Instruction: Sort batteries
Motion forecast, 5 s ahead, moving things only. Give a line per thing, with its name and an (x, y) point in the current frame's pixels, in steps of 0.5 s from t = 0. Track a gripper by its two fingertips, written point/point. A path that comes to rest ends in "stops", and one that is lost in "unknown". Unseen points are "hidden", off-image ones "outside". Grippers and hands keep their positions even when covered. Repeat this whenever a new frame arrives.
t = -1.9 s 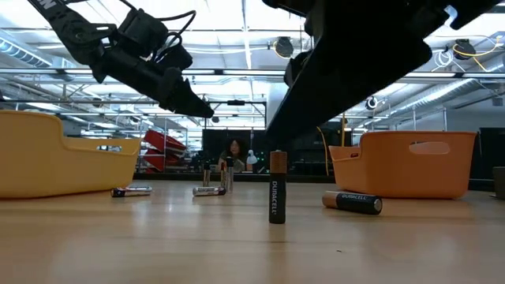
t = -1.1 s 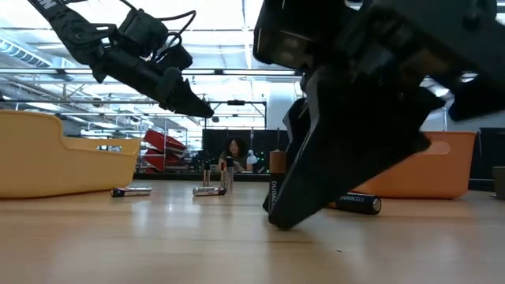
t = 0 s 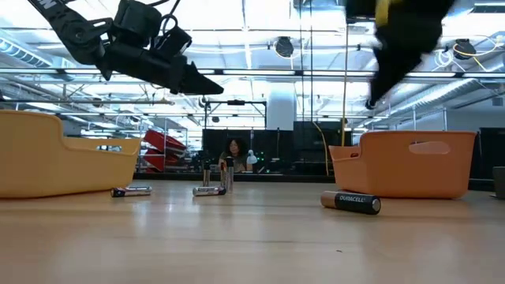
black and copper Duracell battery: (350, 203) (350, 203) (350, 203) (350, 203) (350, 203) (350, 203) (354, 202) (350, 200) (342, 177) (338, 126) (401, 112)
robot's left gripper: (220, 91)/(222, 90) (218, 97)/(220, 97) (218, 97)/(220, 97) (218, 100)/(219, 99) (217, 102)/(218, 102) (217, 102)/(218, 102) (216, 103)/(218, 103) (216, 103)/(218, 103) (216, 103)/(218, 103) (216, 104)/(217, 103) (216, 108)/(214, 104)
robot's right gripper: (368, 106)/(368, 106) (355, 113)/(362, 113) (301, 127)/(301, 132) (325, 154)/(296, 159) (336, 155)/(315, 167) (344, 190)/(340, 201) (352, 200)/(352, 202) (364, 206)/(360, 202) (358, 203)/(357, 202) (332, 141)/(332, 141) (412, 112)/(412, 112)

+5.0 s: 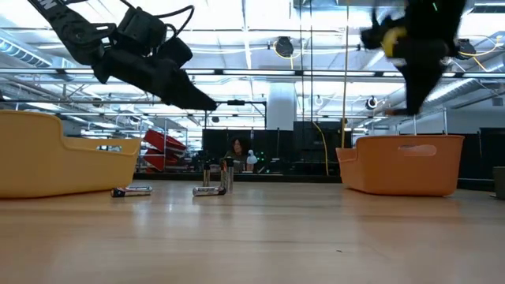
silver Energizer battery: (207, 175) (207, 175) (207, 175) (207, 175) (207, 175) (207, 175) (201, 160) (176, 103) hidden hidden hidden
robot's left gripper: (216, 108)/(214, 104) (218, 104)/(214, 97) (208, 121)/(203, 114) (205, 153)/(197, 150) (212, 159)/(199, 158) (217, 174)/(207, 175) (213, 171)/(211, 172) (142, 100)/(140, 98) (88, 119)/(79, 117) (170, 102)/(167, 95) (154, 167)/(151, 170)
robot's right gripper: (412, 112)/(412, 112) (408, 155)/(412, 155) (381, 141)/(386, 141) (319, 88)/(323, 89) (307, 70)/(310, 72) (307, 81)/(311, 84) (302, 76)/(307, 78) (318, 69)/(322, 72) (321, 32)/(324, 36) (321, 29)/(323, 34) (322, 25)/(324, 30)

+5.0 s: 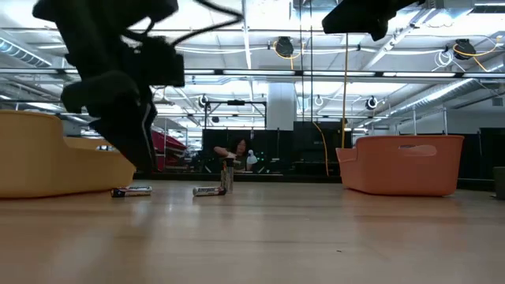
silver Energizer battery: (131, 192) (120, 192) (112, 193) (118, 193) (129, 192) (130, 192) (127, 192) (128, 192) (130, 192) (132, 192) (135, 192)
silver Energizer battery: (209, 191) (209, 191) (209, 191) (209, 191) (211, 191) (191, 192) (179, 200) (249, 225) hidden hidden hidden
robot's left gripper: (154, 167)/(151, 170) (146, 188)/(140, 194) (171, 181)/(165, 181) (202, 162)/(206, 163) (207, 188)/(212, 197) (200, 210)/(200, 211) (146, 88)/(146, 88) (151, 63)/(149, 62) (178, 80)/(179, 80) (166, 73)/(167, 71) (162, 66)/(164, 64)
robot's right gripper: (322, 25)/(324, 30) (321, 24)/(324, 30) (321, 25)/(324, 30) (321, 24)/(324, 30) (321, 24)/(324, 30) (319, 29)/(321, 34) (319, 29)/(321, 34) (361, 37)/(346, 53) outside stops

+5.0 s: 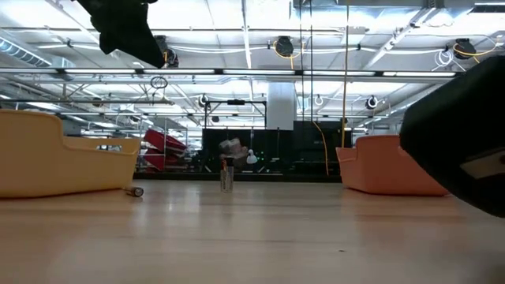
silver Energizer battery: hidden (366, 215) (286, 192) (269, 187) (259, 184) (261, 184) stops
robot's left gripper: (162, 66)/(164, 64) (163, 66)/(164, 64) (178, 59)/(180, 59) (192, 82)/(193, 82) (197, 84)/(199, 84) (195, 89)/(196, 89) (189, 106)/(187, 107) (195, 101)/(193, 101) (194, 107)/(193, 107) (194, 108)/(193, 109) (200, 99)/(199, 99)
robot's right gripper: outside outside (286, 81)/(286, 81) (263, 149)/(263, 149) (248, 187)/(248, 187) (247, 159)/(247, 159) (267, 172)/(267, 171) (264, 171)/(265, 169) (248, 159)/(251, 157) (265, 163)/(267, 161) (275, 169)/(274, 165)

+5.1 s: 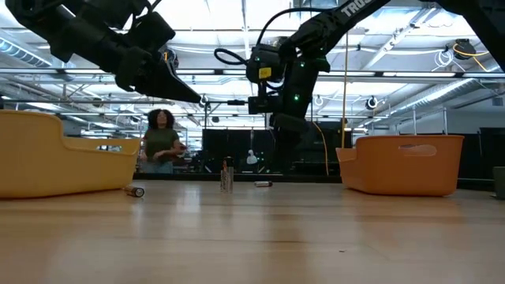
silver Energizer battery: (264, 184) (264, 184) (265, 184) (264, 184) (264, 184) (264, 184) (264, 184) (264, 185) (263, 186) (267, 187) (277, 191)
silver Energizer battery: (224, 177) (224, 177) (224, 177) (224, 177) (224, 177) (224, 177) (224, 177) (220, 181) (215, 186) stops
robot's left gripper: (200, 99)/(199, 99) (197, 104)/(197, 105) (199, 102)/(198, 102) (201, 101)/(201, 101) (225, 126)/(226, 127) (259, 151)/(262, 153) (262, 169)/(267, 171) (261, 186)/(264, 188) (257, 178)/(257, 178) (244, 138)/(245, 138) (236, 132)/(236, 134)
robot's right gripper: (275, 169)/(274, 166) (272, 167)/(272, 164) (280, 177)/(276, 172) (277, 167)/(274, 164) (286, 140)/(287, 139) (296, 118)/(301, 118) (300, 108)/(305, 109) (302, 108)/(307, 109) (303, 108)/(308, 109) (293, 117)/(296, 118) (266, 184)/(270, 178)

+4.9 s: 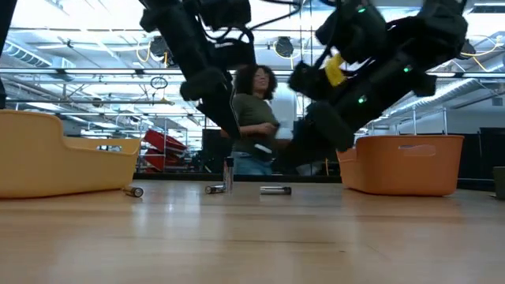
silver Energizer battery: (275, 190) (282, 192) (286, 193) (285, 184) (271, 134) (212, 78) (171, 58) (155, 68) (165, 90) (187, 97) (189, 89)
yellow plastic basket: (62, 155) (62, 155) (62, 155) (62, 155) (62, 155) (62, 155) (62, 155) (62, 155) (62, 155) (79, 157) (91, 158)
robot's left gripper: (237, 135)/(236, 136) (214, 121)/(213, 121) (198, 111)/(196, 109) (164, 128)/(159, 126) (208, 107)/(204, 110) (174, 64)/(171, 65) (148, 83)/(146, 87) (88, 103)/(78, 102) (110, 149)/(105, 151) (164, 162)/(163, 167) (164, 114)/(165, 117)
robot's right gripper: (272, 169)/(276, 165) (279, 217)/(282, 211) (288, 219)/(289, 215) (285, 202)/(285, 202) (260, 123)/(260, 123) (196, 66)/(196, 67) (166, 34)/(167, 35) (128, 60)/(129, 61) (149, 75)/(150, 75) (180, 112)/(180, 112) (188, 91)/(188, 91)

